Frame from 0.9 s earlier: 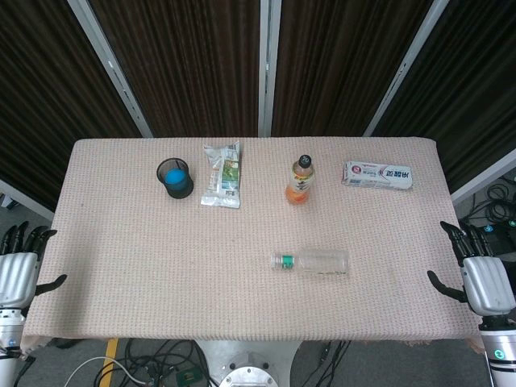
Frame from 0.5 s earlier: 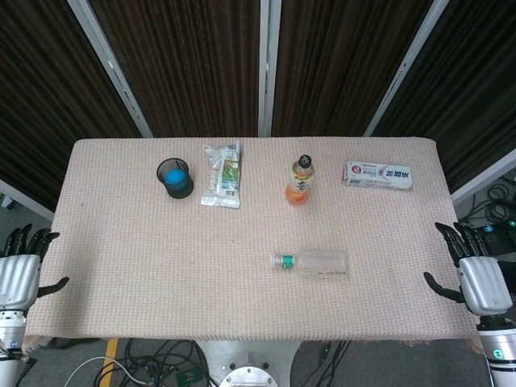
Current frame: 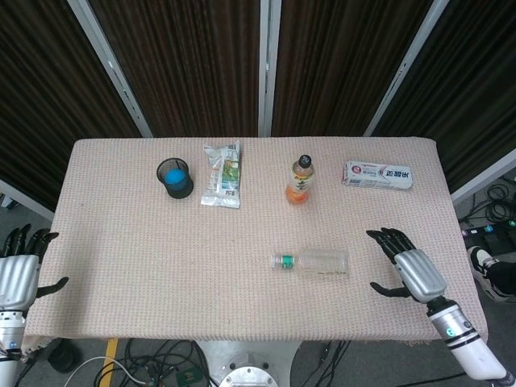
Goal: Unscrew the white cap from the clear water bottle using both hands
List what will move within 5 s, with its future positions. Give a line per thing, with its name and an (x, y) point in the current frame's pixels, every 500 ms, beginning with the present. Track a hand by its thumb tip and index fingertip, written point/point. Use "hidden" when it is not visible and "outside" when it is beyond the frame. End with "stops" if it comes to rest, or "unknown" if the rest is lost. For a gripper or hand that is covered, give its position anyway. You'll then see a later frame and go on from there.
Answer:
clear water bottle with green label: (312, 261) (312, 261) (309, 255) (288, 243) (258, 237) (241, 237) (239, 237) stops
white bottle cap: (275, 261) (275, 261) (271, 254) (247, 239) (215, 232) (197, 233) (194, 232) (192, 234) (194, 231) (192, 232) (191, 234)
left robot hand: (68, 278)/(58, 234) (68, 279)/(58, 234) (73, 274)/(66, 229) (115, 257)/(114, 211) (161, 243)/(164, 193) (185, 239)/(188, 189) (189, 241)/(193, 193) stops
right robot hand: (371, 283)/(367, 231) (329, 281)/(316, 234) (320, 271)/(311, 238) (295, 258)/(288, 230) (266, 252)/(259, 223) (250, 252)/(242, 223) (247, 252)/(239, 223) stops

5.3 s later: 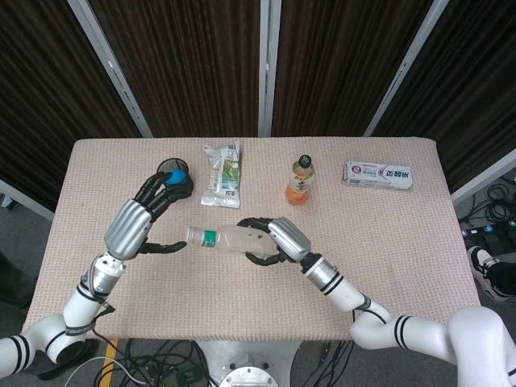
clear water bottle with green label: (235, 239) (242, 235) (240, 236) (239, 236) (239, 236) (239, 235) (245, 235) (265, 233) (273, 235) (271, 239) (274, 239)
white bottle cap: (190, 235) (195, 229) (193, 230) (193, 231) (192, 231) (192, 231) (185, 227) (165, 225) (161, 241) (164, 245) (164, 245)
left robot hand: (186, 244)/(190, 194) (185, 247)/(190, 207) (189, 244)/(195, 214) (189, 241)/(198, 218) (189, 240)/(197, 219) (189, 240)/(197, 221) (182, 237)/(189, 218) (162, 233)/(169, 213) (153, 244)/(162, 212) (129, 239)/(130, 194) (90, 241)/(80, 194)
right robot hand: (246, 254)/(237, 225) (251, 250)/(243, 220) (249, 251)/(242, 221) (249, 252)/(241, 221) (249, 251)/(241, 221) (248, 251)/(240, 220) (255, 250)/(247, 220) (275, 247)/(267, 219) (285, 248)/(275, 221) (284, 253)/(268, 218) (320, 254)/(308, 211)

